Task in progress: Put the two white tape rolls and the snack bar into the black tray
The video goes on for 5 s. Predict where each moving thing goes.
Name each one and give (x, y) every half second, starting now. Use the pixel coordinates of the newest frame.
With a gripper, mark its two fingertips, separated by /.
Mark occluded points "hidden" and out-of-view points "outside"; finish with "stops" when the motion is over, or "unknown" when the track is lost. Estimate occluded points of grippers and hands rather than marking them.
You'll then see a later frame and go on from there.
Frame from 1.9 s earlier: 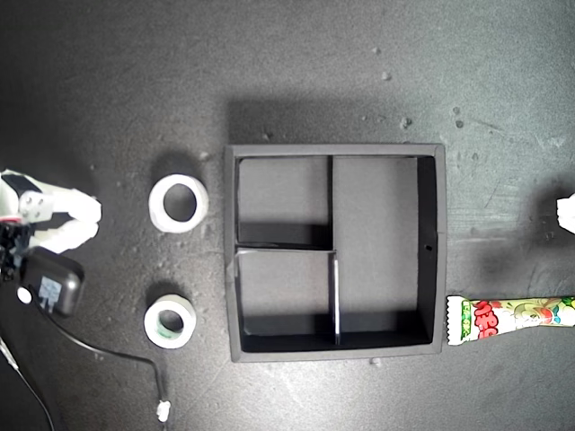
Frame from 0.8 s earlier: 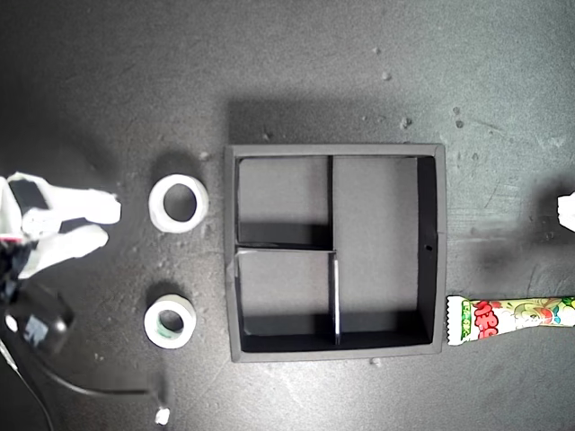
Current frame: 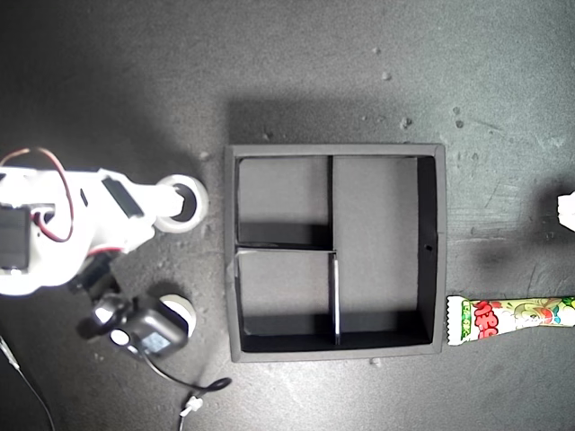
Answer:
white tape roll: (179, 204) (173, 202) (225, 207) (270, 210) (290, 207) (298, 207) stops
white tape roll with green core: (170, 321) hidden hidden (170, 321) (170, 321) (170, 321) (170, 321) (170, 321) (170, 321) (168, 321) (147, 302)
colorful wrapped snack bar: (542, 313) (542, 313) (542, 313) (542, 313) (542, 313) (542, 313) (542, 313) (557, 321) (555, 321) (551, 296) (560, 261)
left gripper: (181, 200)/(154, 232) (176, 203)/(159, 224) (228, 208)/(211, 229) (273, 211)/(257, 232) (295, 209)/(279, 232) (294, 188)/(296, 218) (127, 296)/(104, 342) (174, 353)/(153, 384) (165, 329)/(148, 363) (172, 324)/(159, 351) (152, 305)/(140, 328)
right gripper: (559, 202)/(561, 220) (557, 200)/(558, 218) (563, 240)/(564, 256) (560, 278)/(565, 297) (520, 308)/(548, 354) (524, 296)/(541, 357) (505, 286)/(517, 334) (537, 306)/(538, 339) (543, 313)/(540, 342) (534, 284)/(523, 308) (546, 245)/(529, 267)

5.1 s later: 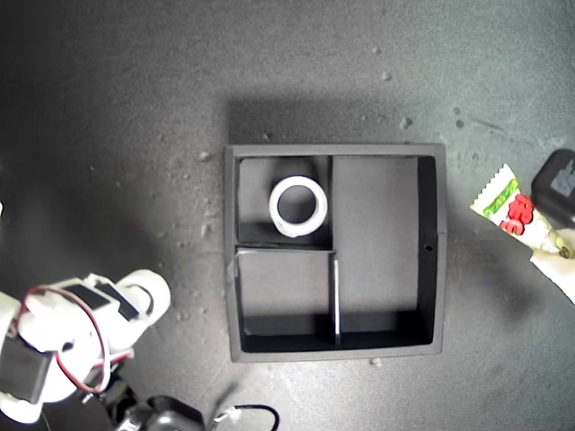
white tape roll with green core: (142, 297) (182, 291) (192, 303) (249, 319) (279, 321) (270, 312) stops
colorful wrapped snack bar: (562, 253) (573, 220) (548, 224) (500, 245) (483, 265) (435, 255) (398, 248) (377, 244) stops
left gripper: (146, 301)/(135, 322) (186, 293)/(174, 321) (199, 304)/(190, 332) (254, 321)/(245, 346) (285, 323)/(276, 348) (297, 297)/(297, 339) (188, 250)/(183, 280) (119, 217)/(112, 239) (110, 206)/(106, 225) (108, 205)/(104, 223) (98, 194)/(91, 219)
right gripper: (550, 236)/(532, 259) outside (513, 203)/(527, 236) (476, 258)/(485, 269) (458, 283)/(467, 291) (411, 269)/(420, 283) (376, 297)/(393, 307) (398, 295)/(416, 306) (509, 250)/(513, 267) (537, 218)/(538, 236) (562, 206)/(562, 223)

